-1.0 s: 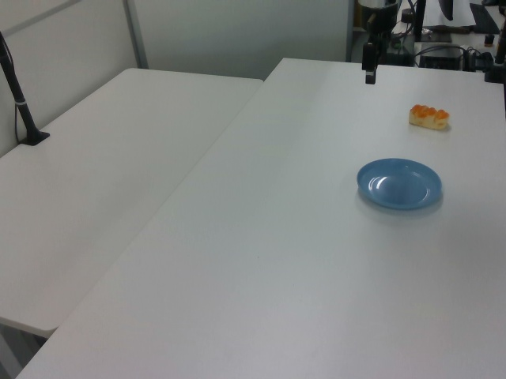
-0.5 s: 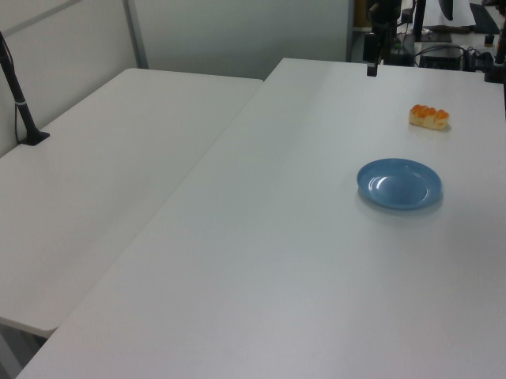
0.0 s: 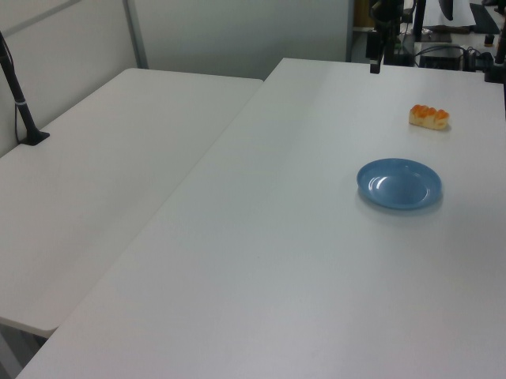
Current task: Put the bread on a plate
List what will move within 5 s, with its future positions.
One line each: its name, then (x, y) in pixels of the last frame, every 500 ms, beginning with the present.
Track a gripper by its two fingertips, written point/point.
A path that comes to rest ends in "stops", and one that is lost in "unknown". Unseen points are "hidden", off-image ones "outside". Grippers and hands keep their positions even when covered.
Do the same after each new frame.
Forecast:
bread: (429, 118) (429, 118) (429, 118) (429, 118) (431, 116) (414, 105) (380, 126) (377, 158) (389, 178) (393, 187) (393, 187)
gripper: (389, 59)/(377, 74) (414, 61)/(399, 74) (426, 86)/(411, 101) (436, 99)/(422, 115) (440, 114)/(431, 126) (419, 109)/(416, 113) (380, 129)/(377, 133) (383, 164)/(380, 171) (395, 173)/(390, 186) (386, 144)/(375, 165) (385, 73)/(367, 90)

